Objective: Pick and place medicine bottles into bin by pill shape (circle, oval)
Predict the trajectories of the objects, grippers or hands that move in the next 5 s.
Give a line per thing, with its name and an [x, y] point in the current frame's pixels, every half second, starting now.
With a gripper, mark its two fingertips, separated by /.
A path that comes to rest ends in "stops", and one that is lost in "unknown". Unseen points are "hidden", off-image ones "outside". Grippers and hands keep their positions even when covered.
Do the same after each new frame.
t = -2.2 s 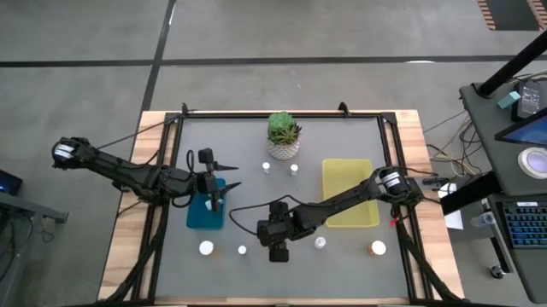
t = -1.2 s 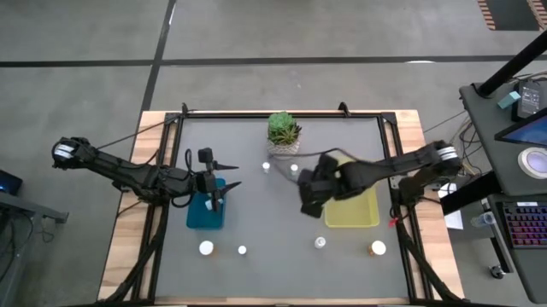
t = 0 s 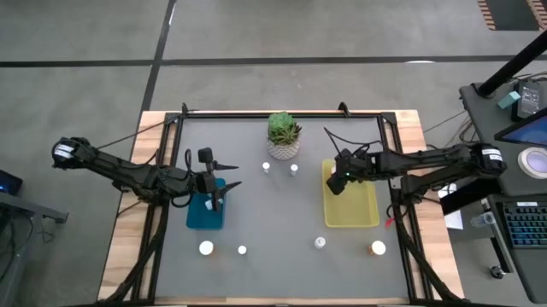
robot's left gripper: [239, 167]/[241, 180] [239, 168]/[241, 180] [240, 168]/[242, 181] [247, 172]/[250, 185] [258, 174]/[262, 186] [264, 173]/[268, 184] [260, 164]/[267, 171] [263, 158]/[271, 164] [264, 160]/[271, 167] [263, 162]/[271, 168] [266, 166]/[269, 169]
robot's right gripper: [331, 174]/[339, 167] [327, 175]/[337, 165] [328, 172]/[338, 163] [317, 186]/[321, 174] [313, 195]/[314, 181] [325, 192]/[324, 177] [331, 190]/[331, 175] stops

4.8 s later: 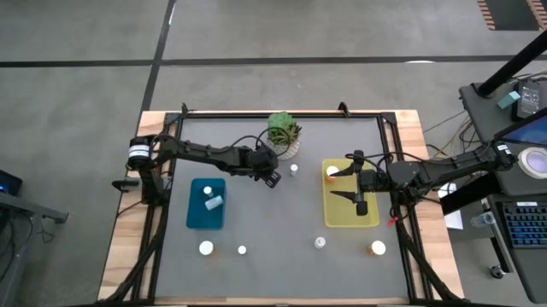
robot's left gripper: [265, 164]/[269, 168] [267, 171]/[271, 174] [232, 180]/[235, 184] [199, 187]/[203, 191] [196, 188]/[200, 191] [202, 188]/[206, 192] [201, 189]/[207, 195] [207, 191]/[211, 198] [225, 191]/[227, 199] [254, 188]/[253, 199] [254, 185]/[254, 195]
robot's right gripper: [331, 191]/[331, 176] [331, 190]/[331, 175] [331, 190]/[331, 175] [331, 190]/[331, 175] [331, 190]/[331, 175] [331, 190]/[331, 175] [331, 190]/[330, 175] [331, 187]/[331, 172] [329, 190]/[329, 177] [311, 199]/[312, 186] [289, 211]/[290, 197]

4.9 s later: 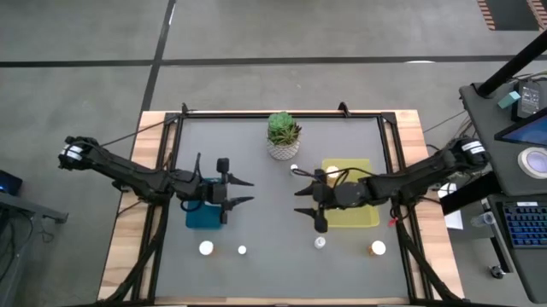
small amber pill bottle: [242, 251] [242, 251] [242, 251] [242, 251] hidden hidden hidden hidden hidden [286, 215] [309, 201]
robot's left gripper: [254, 186]/[254, 196] [249, 183]/[249, 193] [245, 180]/[246, 191] stops
robot's right gripper: [294, 209]/[294, 196] [275, 220]/[275, 206] [252, 242]/[251, 227] [245, 257]/[245, 237] [242, 258]/[242, 241] [242, 254]/[242, 245] [242, 253]/[242, 246] [249, 250]/[249, 243] [264, 240]/[265, 233] [284, 218]/[285, 211] [310, 194]/[314, 189]

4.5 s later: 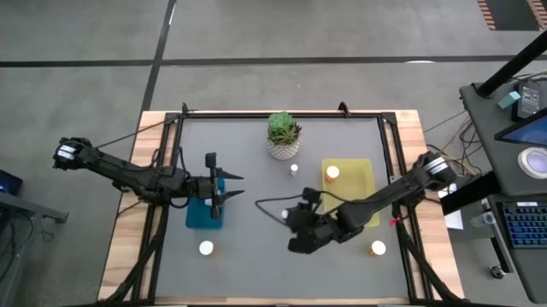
small amber pill bottle: [286, 215] [309, 201] [331, 187] [354, 173] [359, 173] [362, 172] [359, 171] [356, 172] [356, 173] hidden hidden
robot's left gripper: [244, 179]/[244, 190] [244, 179]/[245, 190] [245, 180]/[246, 191] [249, 185]/[249, 196] [257, 190]/[256, 200] [257, 189]/[256, 199] [257, 188]/[257, 198] [257, 188]/[257, 198] [257, 188]/[257, 198] [256, 189]/[256, 199] [261, 193]/[261, 202]
robot's right gripper: [284, 218]/[285, 211] [310, 194]/[314, 189] [338, 179]/[343, 175] [351, 173]/[356, 170] [358, 173]/[363, 171] [360, 171]/[365, 169] [352, 173]/[357, 170] [352, 172]/[357, 169] [350, 173]/[360, 169] [340, 170]/[349, 164] [325, 176]/[330, 169]

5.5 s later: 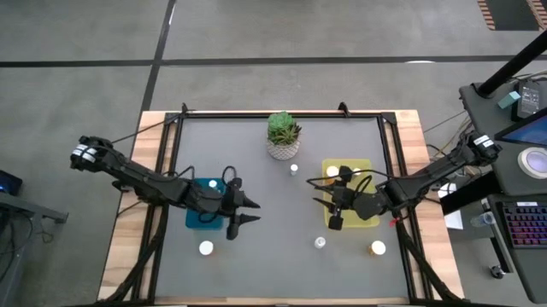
large amber pill bottle: [208, 248] hidden hidden hidden hidden [233, 250] [251, 238] [269, 226] [281, 218] [282, 218] [288, 213]
robot's left gripper: [260, 208]/[260, 217] [213, 244]/[217, 251] [200, 244]/[207, 254] [200, 242]/[209, 256] [202, 244]/[208, 253] [228, 245]/[231, 256] [261, 219]/[262, 231] [274, 211]/[274, 224] [276, 211]/[275, 225] [276, 211]/[276, 224] [278, 207]/[276, 226]
robot's right gripper: [313, 198]/[315, 190] [307, 203]/[309, 195] [299, 215]/[300, 205] [299, 214]/[300, 205] [300, 214]/[300, 205] [299, 214]/[300, 205] [289, 225]/[290, 211] [284, 230]/[285, 211] [281, 227]/[282, 211] [281, 223]/[282, 212] [287, 219]/[288, 208]

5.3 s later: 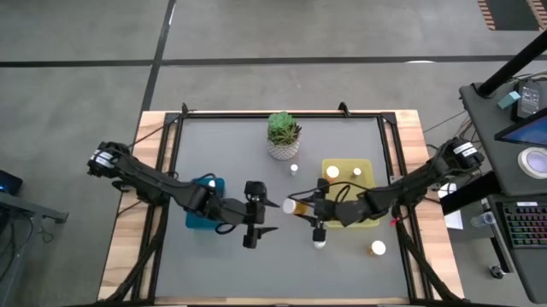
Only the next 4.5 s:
robot's left gripper: [279, 207]/[278, 226] [285, 200]/[285, 219] [292, 201]/[293, 221] [294, 203]/[295, 218] [295, 202]/[295, 215] [296, 201]/[297, 215] [298, 201]/[298, 215] [298, 203]/[298, 213] [296, 202]/[296, 212] [288, 197]/[289, 206]

